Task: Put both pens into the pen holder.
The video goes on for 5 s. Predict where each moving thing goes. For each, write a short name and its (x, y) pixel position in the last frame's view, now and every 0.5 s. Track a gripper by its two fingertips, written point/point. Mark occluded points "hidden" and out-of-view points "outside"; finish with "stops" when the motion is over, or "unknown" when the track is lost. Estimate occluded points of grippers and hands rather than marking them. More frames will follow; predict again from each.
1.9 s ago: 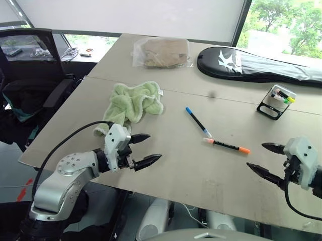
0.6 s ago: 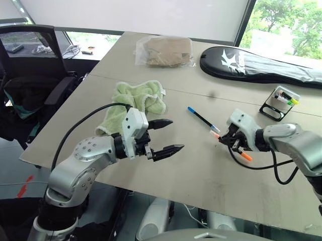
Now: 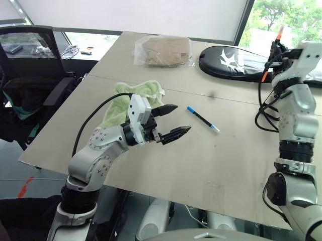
black pen with orange cap: (272, 54) (264, 68) (265, 60) (271, 60) (241, 77) (217, 78) (211, 77) (209, 94) (209, 103) (223, 104) (274, 79)
left gripper: (178, 106)/(191, 127) (174, 109)/(188, 129) (174, 106)/(188, 125) (173, 102)/(188, 120) (186, 89)/(203, 98) (198, 91)/(209, 95) (203, 94)/(207, 96) (200, 110)/(202, 113) (196, 117)/(199, 120) (195, 108)/(200, 117) (200, 99)/(207, 110)
right gripper: (276, 42)/(273, 42) (259, 57)/(255, 60) (265, 49)/(261, 51) (274, 49)/(271, 50) (246, 64)/(243, 66) (221, 65)/(218, 68) (215, 66)/(213, 69) (213, 84)/(211, 87) (214, 95)/(212, 98) (228, 96)/(226, 99) (277, 73)/(274, 76)

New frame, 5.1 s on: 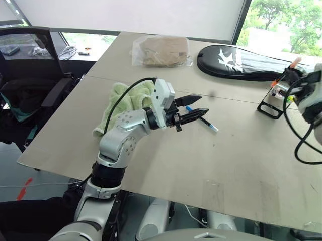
black pen with orange cap: (286, 72) (286, 82) (277, 89) (272, 96) (272, 96) (272, 96) (268, 95) stops
black pen with blue cap: (203, 118) (203, 118) (203, 118) (203, 118) (205, 118) (207, 117) (203, 117) (202, 117) (204, 126) (200, 121) (198, 122)
left gripper: (202, 97)/(209, 109) (202, 95)/(209, 108) (197, 95)/(205, 107) (180, 101)/(185, 110) (187, 110)/(190, 116) (194, 118)/(196, 122) (202, 85)/(207, 97) (173, 100)/(187, 116) (179, 113)/(192, 125) (187, 107)/(196, 113) (191, 102)/(195, 105)
right gripper: (289, 68)/(286, 70) (289, 77)/(286, 78) (280, 85)/(272, 86) (271, 98)/(248, 103) (258, 114)/(235, 120) (243, 129)/(222, 135) (222, 122)/(204, 131) (206, 121)/(201, 124) (209, 130)/(207, 133) (205, 122)/(200, 127) (201, 116)/(193, 124)

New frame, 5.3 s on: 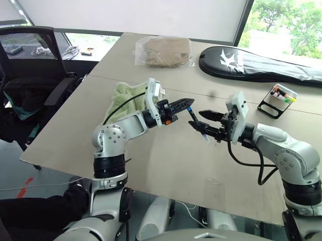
black pen with blue cap: (197, 122) (195, 121) (196, 123) (196, 126) (194, 124) (210, 112) (252, 84) (285, 67) (284, 73) (284, 79) hidden
left gripper: (193, 99)/(194, 101) (192, 98)/(193, 100) (193, 100)/(194, 102) (197, 106)/(199, 108) (200, 106)/(202, 109) (200, 97)/(206, 102) (200, 80)/(213, 90) (202, 70)/(220, 84) (206, 79)/(222, 95) (209, 88)/(223, 105) (208, 90)/(222, 108)
right gripper: (199, 112)/(188, 122) (195, 119)/(192, 123) (191, 117)/(188, 120) (189, 115)/(186, 119) (189, 115)/(187, 118) (208, 102)/(205, 105) (253, 74)/(250, 76) (288, 58)/(284, 59) (289, 64)/(285, 65) (289, 71)/(286, 71) (292, 76)/(275, 77)

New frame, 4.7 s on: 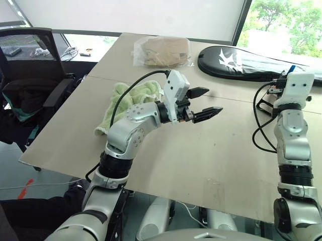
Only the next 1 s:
black pen with blue cap: (282, 82) hidden (274, 99)
left gripper: (209, 90)/(223, 107) (208, 91)/(222, 108) (180, 98)/(195, 113)
right gripper: (287, 73)/(284, 73) (296, 78)/(270, 79) (287, 105)/(260, 112)

